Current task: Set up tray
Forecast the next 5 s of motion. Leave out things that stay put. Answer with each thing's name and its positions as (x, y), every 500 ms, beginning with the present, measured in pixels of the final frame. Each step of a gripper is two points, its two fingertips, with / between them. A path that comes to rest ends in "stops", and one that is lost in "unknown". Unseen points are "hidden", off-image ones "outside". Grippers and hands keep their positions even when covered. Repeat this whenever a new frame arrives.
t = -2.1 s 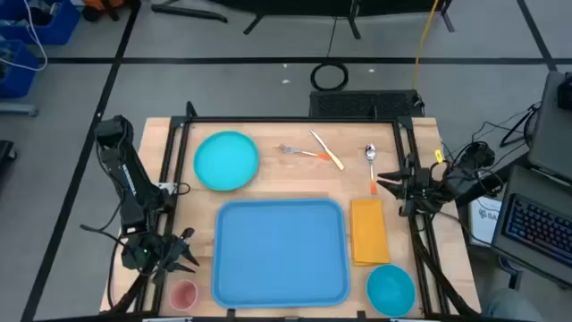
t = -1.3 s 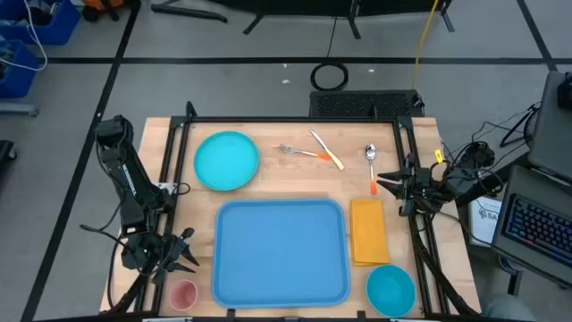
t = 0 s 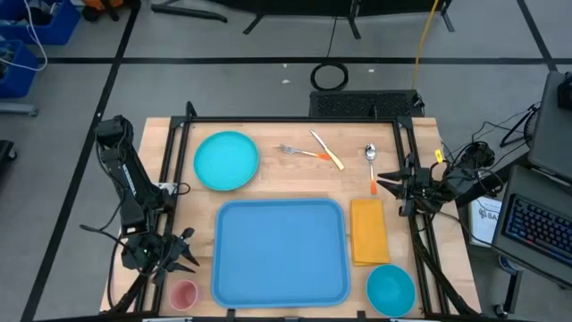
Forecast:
robot's left gripper: (199, 267)/(195, 273) (199, 267)/(195, 273) (199, 267)/(195, 273) (199, 267)/(195, 273) (212, 247)/(210, 254) (218, 215)/(219, 220) (228, 204)/(230, 209) (244, 194)/(246, 199) (230, 179)/(234, 183) (242, 180)/(246, 185) (242, 173)/(248, 181)
robot's right gripper: (377, 180)/(377, 176) (377, 180)/(377, 176) (377, 180)/(377, 176) (378, 179)/(378, 175) (375, 184)/(375, 180) (375, 186)/(374, 182) (378, 184)/(377, 180) (370, 199)/(369, 195) (369, 198)/(368, 194) (367, 199)/(366, 195) (365, 202)/(364, 198)

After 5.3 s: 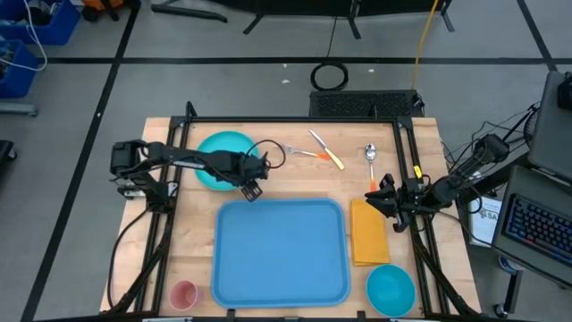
teal plate: (226, 160) (226, 158) (227, 156) (237, 163) (261, 184) (271, 206) (276, 227) (282, 248) (282, 253) stops
robot's left gripper: (241, 173)/(249, 184) (241, 176)/(246, 182) (241, 179)/(241, 180) (243, 188)/(243, 188) (267, 215)/(267, 216) (274, 257)/(274, 257) (274, 277)/(274, 277) (274, 282)/(273, 282) (273, 288)/(273, 289) stops

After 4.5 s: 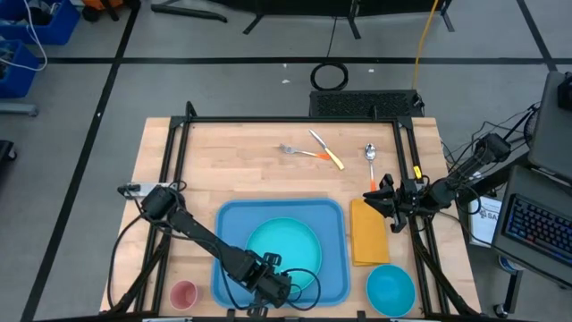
robot's left gripper: (274, 291)/(273, 292) (275, 288)/(274, 291) (274, 290)/(273, 293) (275, 285)/(273, 296) (279, 278)/(276, 292) (273, 262)/(272, 277) (228, 272)/(229, 287) (224, 271)/(226, 287) (224, 270)/(226, 286) (222, 272)/(223, 288) (221, 273)/(222, 289)
robot's right gripper: (363, 201)/(362, 197) (363, 201)/(362, 197) (363, 201)/(362, 197) (363, 201)/(362, 197) (363, 202)/(362, 198) (360, 204)/(360, 200) (361, 204)/(360, 200) (355, 230)/(353, 225) (351, 276)/(350, 270) (364, 301)/(365, 296) (369, 309)/(374, 300)

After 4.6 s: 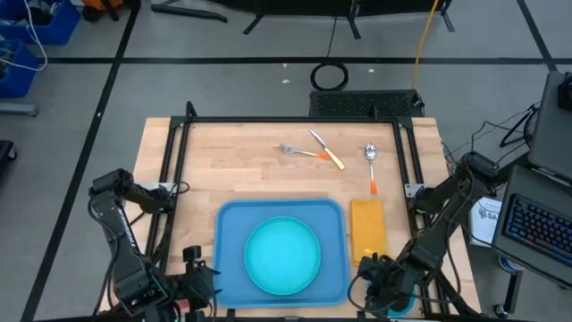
blue bowl: (391, 290) (390, 290) (390, 290) (389, 284) (384, 273) (369, 261) (346, 251) (317, 242) (296, 243) (289, 249) (285, 252)
robot's right gripper: (367, 302)/(369, 297) (371, 310)/(376, 301) (375, 311)/(378, 304) (377, 306)/(377, 306) (374, 293)/(374, 293) (362, 280)/(362, 280) (353, 270)/(353, 270) (325, 264)/(325, 264) (311, 264)/(311, 264) (304, 269)/(304, 269) (303, 269)/(303, 269)

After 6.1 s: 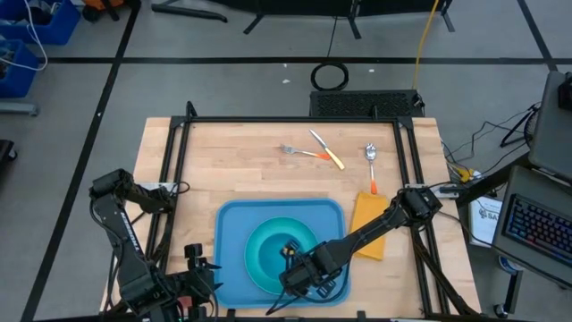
pink cup: (183, 294) (183, 294) (183, 294) (183, 294) (183, 294) (183, 294) (183, 294) (193, 282) (206, 267) (218, 253) (249, 228)
robot's left gripper: (222, 266)/(223, 282) (222, 267)/(223, 282) (218, 270)/(219, 285) (198, 286)/(202, 300) (187, 295)/(192, 308) (189, 294)/(195, 307) (188, 293)/(193, 305) (195, 295)/(195, 296) (201, 282)/(201, 282) (219, 264)/(219, 264) (244, 232)/(244, 232)
robot's right gripper: (301, 271)/(299, 269) (305, 274)/(300, 269) (303, 269)/(299, 262) (308, 258)/(306, 250) (315, 250)/(314, 242) (320, 245)/(320, 237) (319, 246)/(319, 238) (319, 246)/(319, 238) (323, 251)/(322, 243) (330, 253)/(330, 245) (335, 254)/(335, 246)

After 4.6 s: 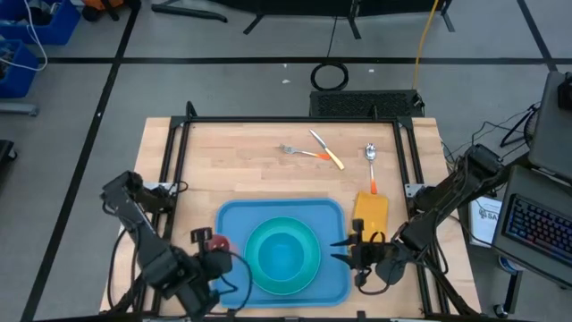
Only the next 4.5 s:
pink cup: (221, 250) (256, 223) (287, 203) (303, 211) (320, 218) (323, 217) stops
robot's left gripper: (223, 259)/(223, 259) (248, 223)/(248, 223) (284, 205)/(283, 205) (307, 211)/(307, 211) (320, 224)/(320, 224) (319, 220)/(319, 220) (319, 220)/(319, 220) (318, 220)/(318, 221) stops
robot's right gripper: (331, 254)/(331, 246) (336, 256)/(336, 248) (344, 261)/(343, 253) (349, 253)/(349, 246) (351, 248)/(351, 241) stops

